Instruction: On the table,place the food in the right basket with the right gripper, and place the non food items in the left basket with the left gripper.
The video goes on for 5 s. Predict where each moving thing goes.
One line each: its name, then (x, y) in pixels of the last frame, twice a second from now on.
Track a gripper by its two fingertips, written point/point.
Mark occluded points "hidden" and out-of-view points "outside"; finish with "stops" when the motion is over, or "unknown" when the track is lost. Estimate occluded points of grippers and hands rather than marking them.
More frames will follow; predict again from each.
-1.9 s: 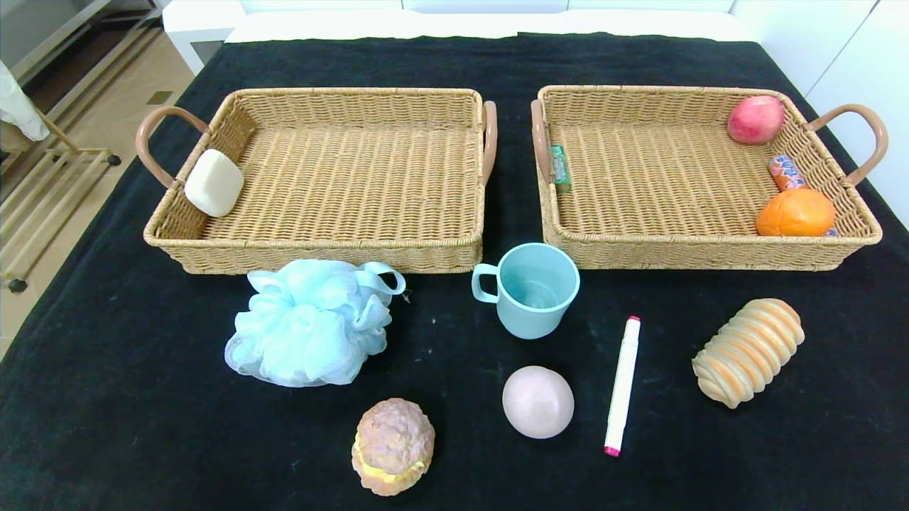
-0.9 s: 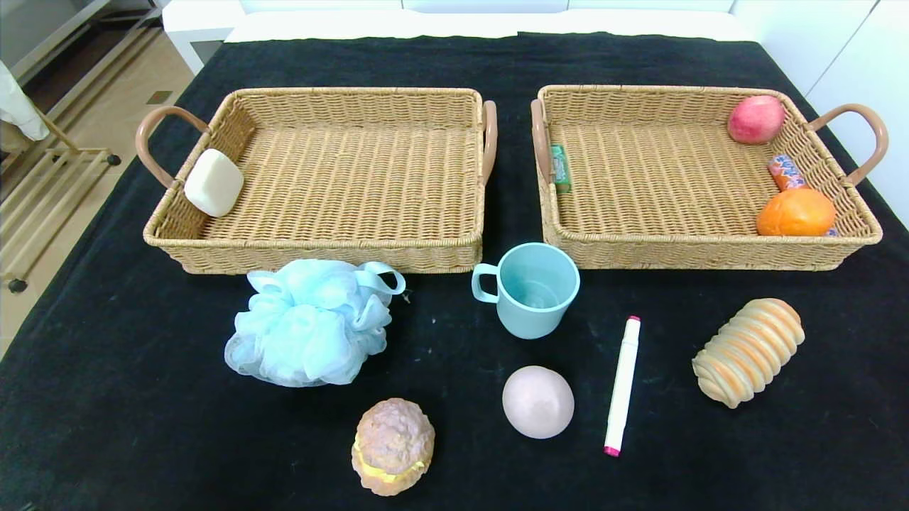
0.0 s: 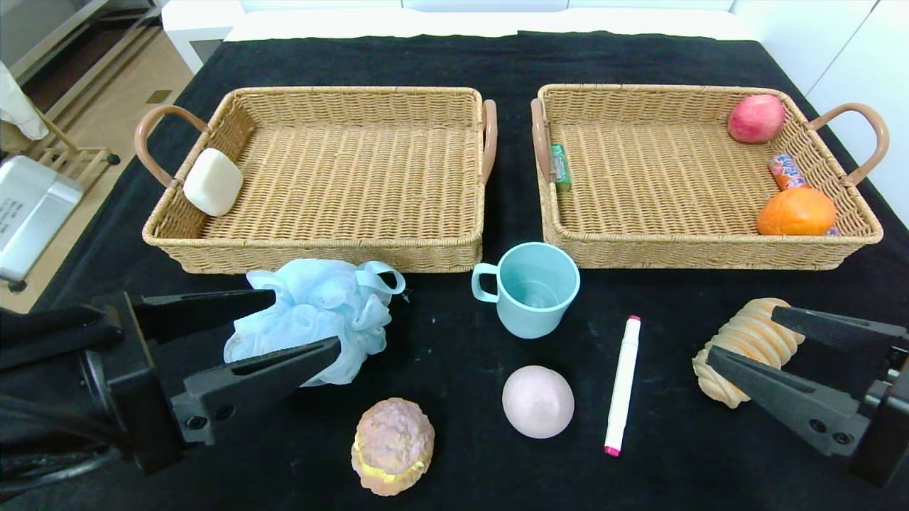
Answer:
striped bread roll: (748, 352) (748, 352) (748, 352) (748, 352) (749, 353) (746, 353) (743, 352) (744, 352) (748, 352) (783, 367) (841, 324)
robot's left gripper: (270, 298)/(328, 348) (281, 300)/(340, 353) (281, 302)/(340, 356) (280, 304)/(339, 359) (279, 304)/(338, 361) (276, 304)/(335, 364) (275, 305)/(333, 365) (275, 306)/(333, 369) stops
robot's right gripper: (718, 354)/(779, 314) (698, 357)/(765, 321) (713, 334)/(802, 324) (731, 309)/(826, 337) (722, 305)/(808, 346) (710, 315)/(791, 357) (727, 327)/(769, 348) (738, 335)/(757, 345) (752, 335)/(770, 345) (776, 344)/(795, 352) (830, 300)/(852, 307)

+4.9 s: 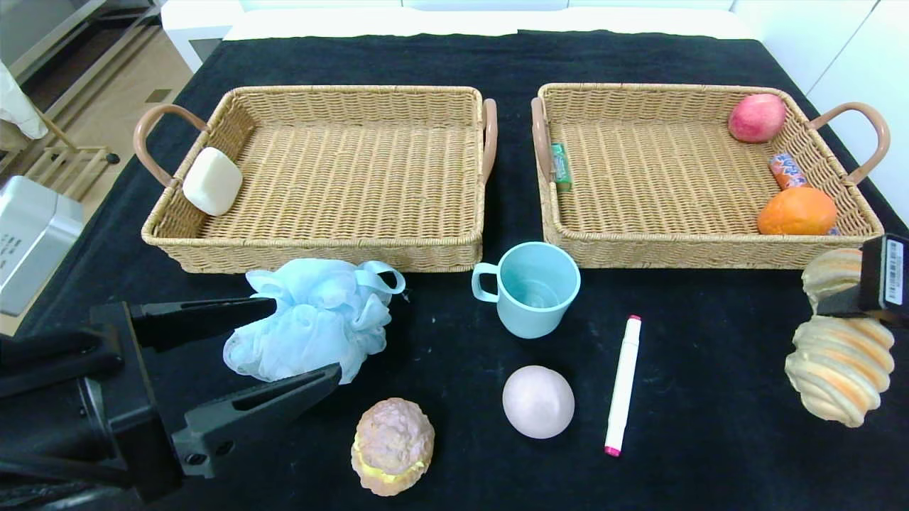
striped bread roll: (842, 338) (834, 238) (744, 159) (707, 175) (698, 186) (688, 183) stops
robot's right gripper: (825, 310)/(846, 317) (822, 217)/(842, 224) (743, 143)/(759, 149) (706, 151)/(719, 156) (691, 151)/(730, 164) (687, 145)/(749, 162) (686, 229)/(771, 237) (628, 349)/(719, 330) (549, 383)/(642, 356) (510, 396)/(602, 365) (498, 407)/(586, 375)

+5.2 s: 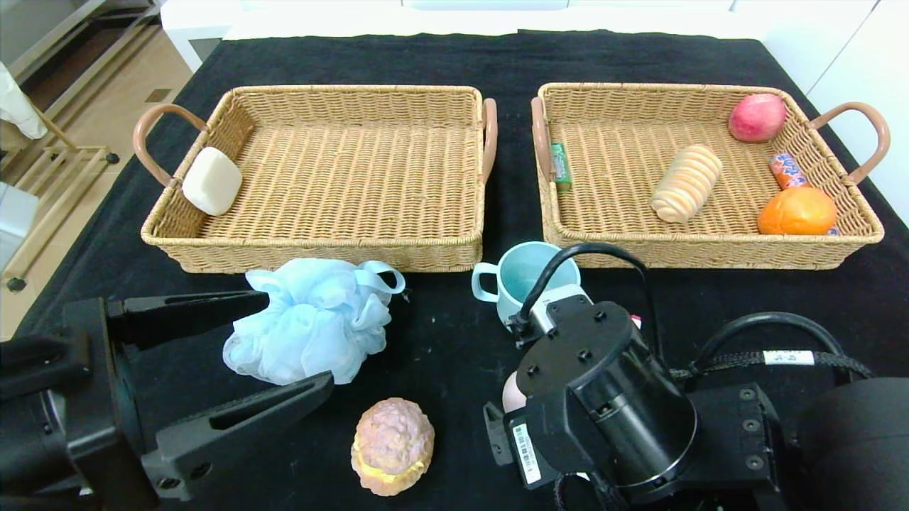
pale pink round bun: (538, 402) hidden (533, 395) (543, 395) (586, 387) (658, 321) (688, 214) (673, 158) (660, 157) (654, 162) (641, 171)
robot's right gripper: (493, 409)/(580, 377) (510, 408)/(558, 390) (531, 400)/(537, 398) (536, 397)/(542, 395) (583, 401)/(590, 398) (657, 331)/(665, 330) (696, 206)/(703, 206) (666, 157)/(672, 157) (655, 155)/(661, 156) (640, 158)/(667, 159) (627, 156)/(683, 158)

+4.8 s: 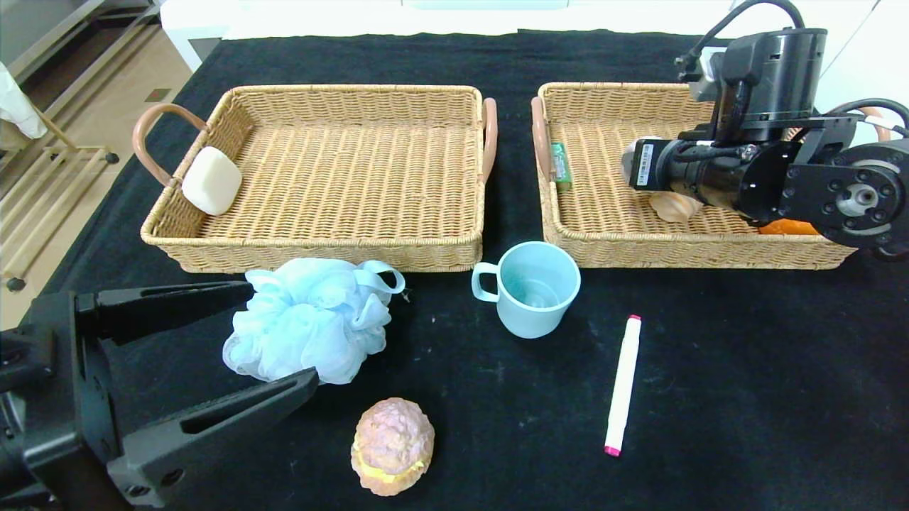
pale pink round bun: (650, 166) (626, 178) (614, 183) stops
robot's left gripper: (249, 293)/(305, 380) (249, 293)/(305, 380) (249, 294)/(305, 381) (249, 294)/(305, 382) (249, 297)/(306, 385) (237, 301)/(301, 377) (211, 308)/(284, 372) (214, 289)/(302, 326) (266, 285)/(345, 310) (281, 300)/(355, 325) (301, 308)/(335, 319)
robot's right gripper: (631, 157)/(678, 159) (624, 155)/(687, 157) (626, 167)/(698, 166) (634, 210)/(717, 204) (649, 264)/(738, 256) (687, 355)/(734, 304) (705, 393)/(736, 323) (715, 387)/(747, 321) (708, 389)/(741, 325) (698, 384)/(733, 322) (697, 384)/(732, 323)

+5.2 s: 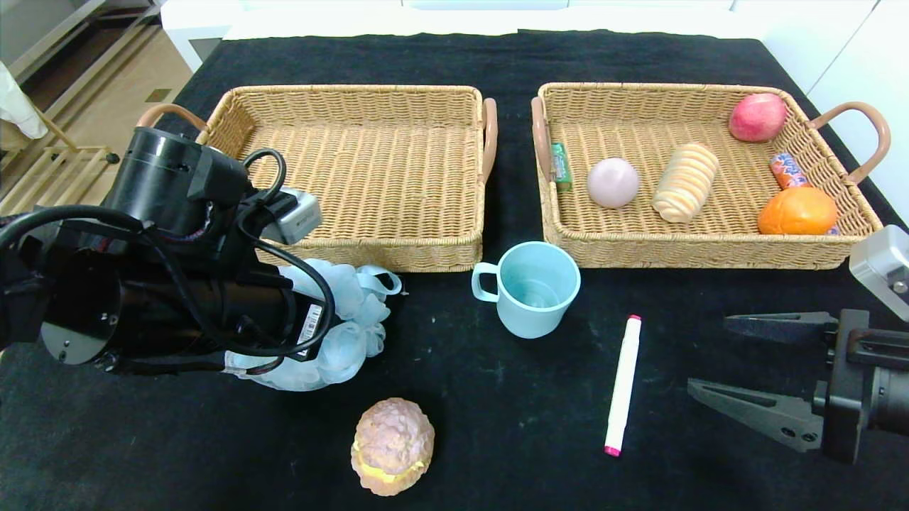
light blue bath pouf: (311, 326) (310, 324) (293, 292) (281, 218) (295, 148) (335, 129) (354, 146) (361, 159) stops
robot's left gripper: (305, 309)/(332, 318) (306, 306)/(332, 316) (283, 278)/(308, 288) (254, 197)/(280, 204) (287, 135)/(309, 138) (325, 119)/(343, 120) (337, 133)/(367, 136) (328, 136)/(382, 141) (320, 139)/(384, 145) (301, 145)/(371, 153) (270, 157)/(348, 168)
robot's right gripper: (698, 384)/(733, 323) (698, 385)/(733, 325) (698, 387)/(732, 326) (699, 387)/(733, 326) (702, 383)/(737, 322) (708, 376)/(744, 316) (713, 372)/(750, 312) stops

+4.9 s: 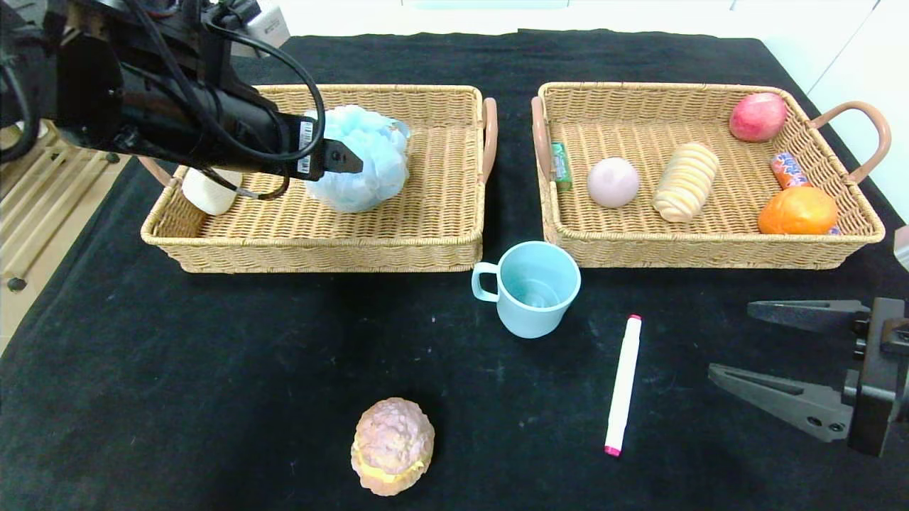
light blue mug: (534, 290) (534, 290) (534, 290) (534, 290) (534, 290) (534, 290) (535, 290) (536, 292) (536, 301) (537, 308) (537, 308)
robot's left gripper: (277, 153)/(353, 163) (313, 170)/(396, 187) (390, 209)/(486, 227) (426, 240)/(523, 245) (445, 260)/(538, 267) (454, 269)/(544, 277) (459, 277)/(547, 287) (463, 285)/(545, 297) (493, 293)/(512, 296) (496, 297)/(503, 298) (497, 296)/(504, 298)
robot's right gripper: (719, 369)/(756, 309) (727, 364)/(764, 304) (751, 346)/(791, 286) (765, 328)/(809, 272) (773, 321)/(818, 266) (772, 322)/(816, 268) (769, 323)/(814, 269) stops

